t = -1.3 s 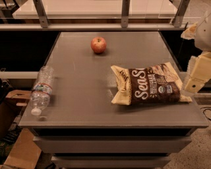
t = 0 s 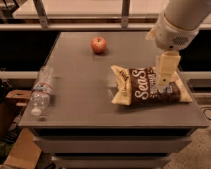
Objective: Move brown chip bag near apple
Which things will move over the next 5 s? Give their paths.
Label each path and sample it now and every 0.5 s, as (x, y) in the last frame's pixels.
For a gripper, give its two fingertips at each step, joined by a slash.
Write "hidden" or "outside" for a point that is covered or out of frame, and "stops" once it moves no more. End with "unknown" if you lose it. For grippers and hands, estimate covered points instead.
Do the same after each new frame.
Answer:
brown chip bag: (150, 85) (150, 85) (150, 84) (150, 81) (149, 70) (150, 58) (145, 38) (143, 36) (138, 32) (134, 29) (130, 26)
robot gripper: (161, 88)/(147, 38) (155, 92)/(143, 53) (151, 91)/(144, 67) (148, 85)/(146, 74) (149, 73)/(147, 64) (151, 61)/(149, 51) (146, 40)/(145, 33) (144, 39)/(143, 31) (138, 35)/(137, 29) (132, 31)/(132, 25) (127, 26)/(127, 21)

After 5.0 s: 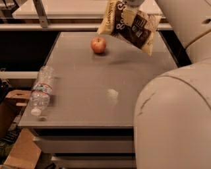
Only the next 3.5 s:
brown chip bag: (130, 26) (128, 26) (125, 27) (122, 28) (120, 29) (119, 30) (120, 34) (120, 37)
robot gripper: (127, 26)/(127, 21) (125, 26)/(125, 21) (124, 27)/(124, 22) (122, 27)/(122, 22) (120, 28)/(121, 23) (119, 29)/(119, 23) (117, 30)/(116, 21) (114, 31)/(114, 20)

